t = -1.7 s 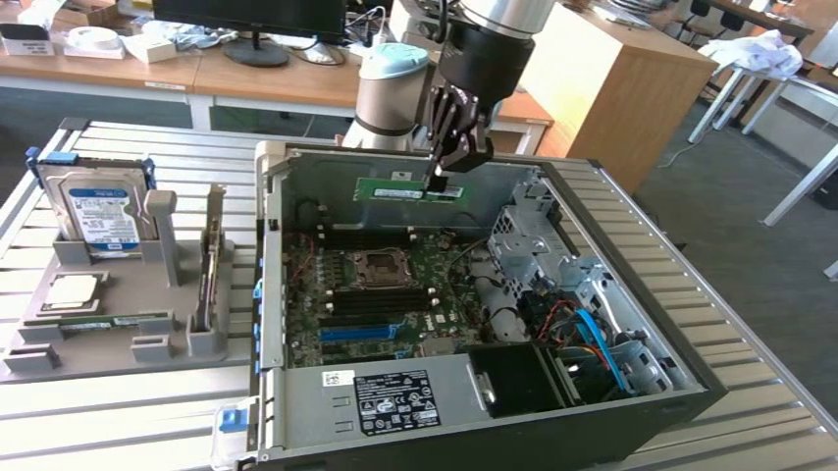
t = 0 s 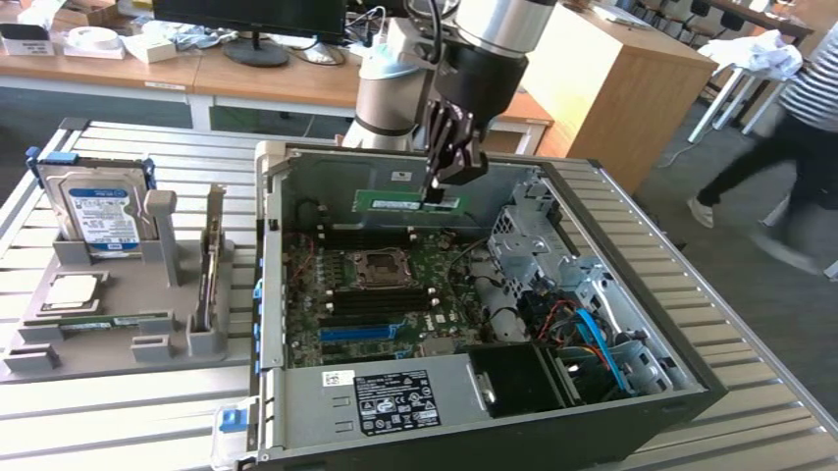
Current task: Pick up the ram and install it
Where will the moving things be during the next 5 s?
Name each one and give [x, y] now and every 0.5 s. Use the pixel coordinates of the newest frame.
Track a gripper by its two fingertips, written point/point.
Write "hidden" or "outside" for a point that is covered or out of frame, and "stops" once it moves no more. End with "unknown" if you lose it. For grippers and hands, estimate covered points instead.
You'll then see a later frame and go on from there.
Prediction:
green RAM stick: [407, 203] [407, 208] [406, 214] [406, 220] [404, 226] [403, 231] [402, 234] [402, 237] stops
gripper: [429, 198]/[430, 199] [427, 204]/[428, 205] [426, 210]/[426, 211] [424, 216]/[425, 217] [423, 221]/[423, 222] [421, 226]/[422, 227] [420, 230]/[420, 231] [419, 232]/[420, 233] [419, 235]/[419, 236] stops

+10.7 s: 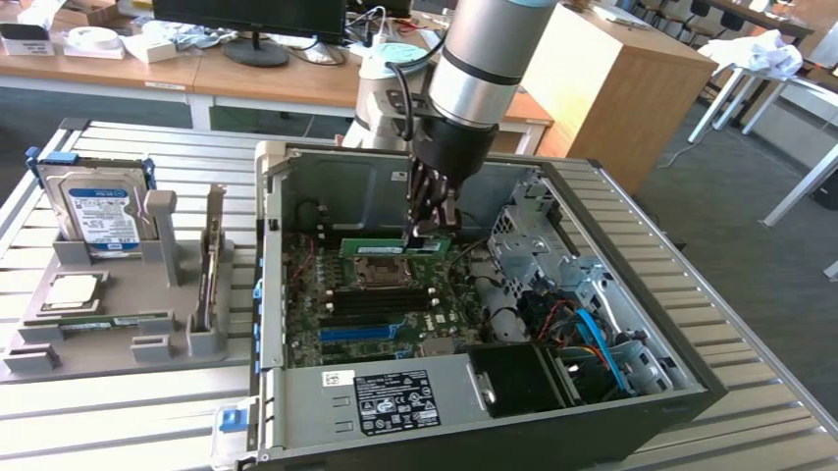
green RAM stick: [394, 247] [394, 251] [393, 255] [392, 258] [392, 263] [392, 266] [391, 269] stops
gripper: [411, 245]/[412, 246] [411, 247]/[411, 248] [410, 251]/[410, 252] [409, 255]/[409, 256] [407, 260]/[408, 261] [406, 264]/[406, 265] [405, 266]/[406, 267] stops

